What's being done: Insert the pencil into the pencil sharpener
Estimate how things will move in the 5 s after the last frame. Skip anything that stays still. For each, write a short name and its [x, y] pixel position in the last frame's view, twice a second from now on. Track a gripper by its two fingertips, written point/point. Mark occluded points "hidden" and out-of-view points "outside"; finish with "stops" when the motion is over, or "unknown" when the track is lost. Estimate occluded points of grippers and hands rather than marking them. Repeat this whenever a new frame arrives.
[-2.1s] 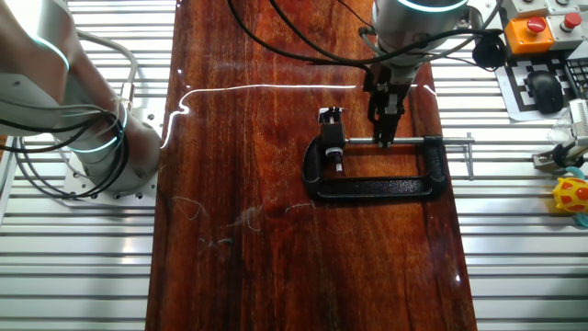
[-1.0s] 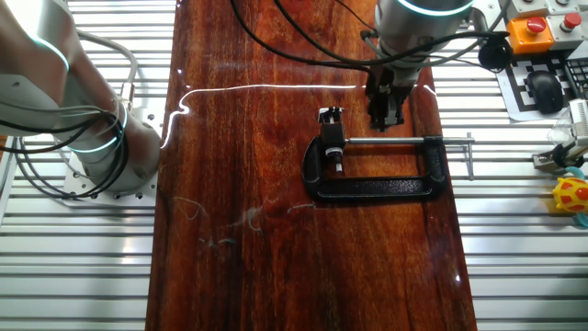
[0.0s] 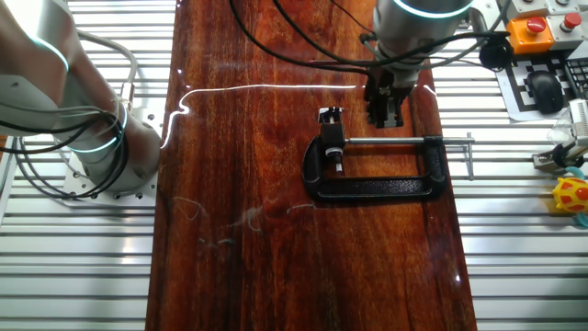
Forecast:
gripper: [372, 120]/[372, 120] [364, 124]/[364, 124] [380, 113]/[380, 113] [394, 110]/[394, 110] [393, 110]/[393, 110] [383, 102]/[383, 102] [374, 81]/[374, 81] [371, 76]/[371, 76] [369, 71]/[369, 71] [367, 54]/[368, 58] [366, 53]/[367, 57]

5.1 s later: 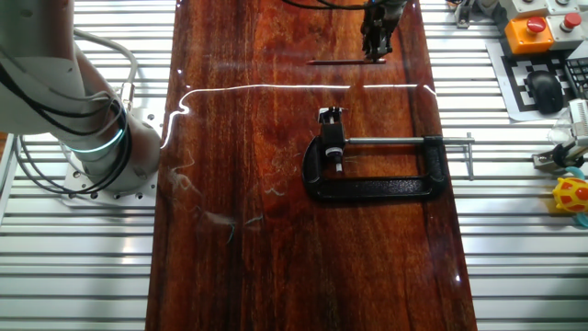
gripper: [366, 54]/[367, 58] [366, 53]/[367, 57] [366, 53]/[367, 58] [360, 59]/[361, 66] [357, 61]/[359, 69] [363, 54]/[365, 62] [365, 50]/[367, 58] [365, 50]/[367, 58] [361, 49]/[363, 57] stops

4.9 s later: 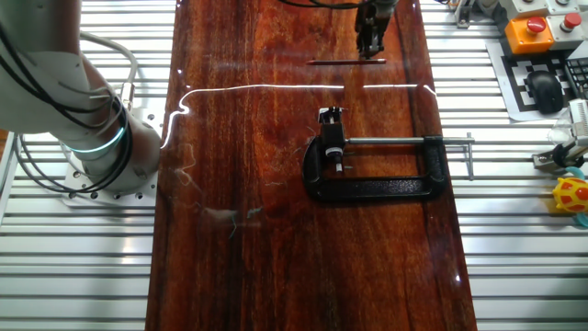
dark red pencil: [346, 63] [346, 63] [346, 63] [346, 63] [346, 63] [346, 62] [347, 60] [350, 55] [351, 44] stops
gripper: [360, 50]/[361, 58] [361, 53]/[361, 61] [361, 57]/[361, 64] [357, 58]/[357, 65] [356, 58]/[356, 65] [356, 58]/[356, 65] [357, 61]/[357, 63] [360, 53]/[360, 55] [357, 40]/[358, 42] [354, 36]/[355, 38] [354, 37]/[355, 38]

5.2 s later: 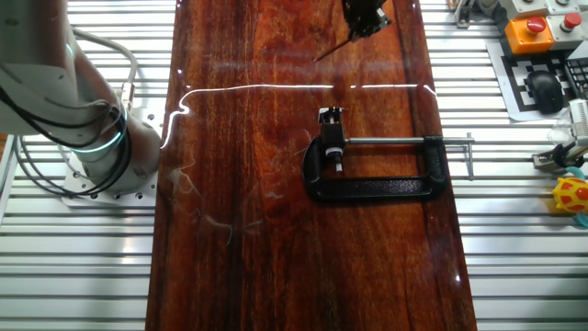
dark red pencil: [351, 40] [345, 52] [344, 57] [342, 54] [339, 50] [339, 50] [340, 51] [339, 51] [336, 54] [334, 55] [332, 57]
gripper: [351, 39]/[353, 40] [346, 47]/[348, 49] [344, 54]/[347, 55] [343, 51]/[345, 52] [341, 44]/[343, 45] [340, 43]/[342, 44] [340, 44]/[342, 44] [339, 44]/[341, 44] [336, 47]/[338, 47] [334, 47]/[336, 48] [332, 50]/[334, 50]

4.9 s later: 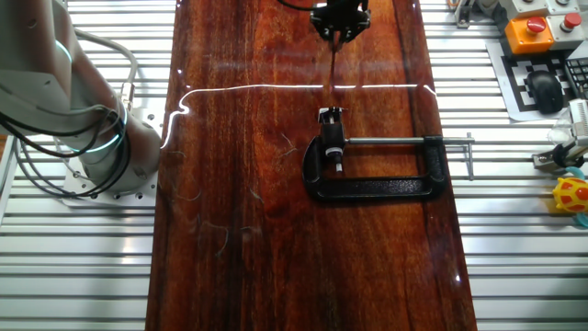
dark red pencil: [333, 56] [330, 59] [330, 60] [331, 62] [331, 65] [331, 70] [330, 71] [329, 70] [329, 70] [326, 71] [319, 71]
gripper: [333, 49]/[335, 49] [329, 50]/[331, 50] [329, 50]/[331, 51] [329, 51]/[331, 51] [327, 52]/[329, 52] [325, 57]/[328, 56] [325, 58]/[328, 58] [325, 57]/[328, 57] [326, 58]/[328, 58] [322, 59]/[325, 58] [312, 57]/[314, 57]

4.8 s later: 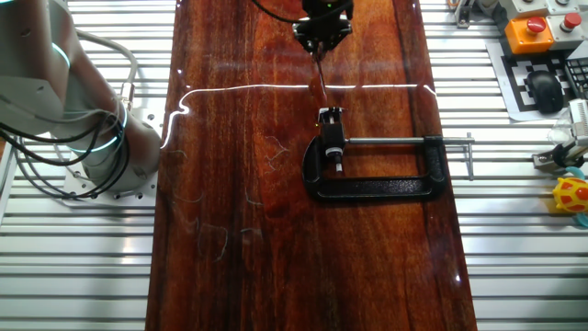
dark red pencil: [321, 72] [317, 70] [315, 68] [314, 68] [316, 73] [319, 79] [320, 83] [322, 86] [322, 89] stops
gripper: [314, 58]/[317, 58] [310, 56]/[313, 56] [310, 56]/[312, 56] [310, 56]/[313, 56] [313, 63]/[315, 62] [315, 67]/[318, 67] [316, 70]/[318, 70] [317, 73]/[319, 72] [317, 76]/[320, 75] [318, 79]/[320, 79] [319, 83]/[321, 83]

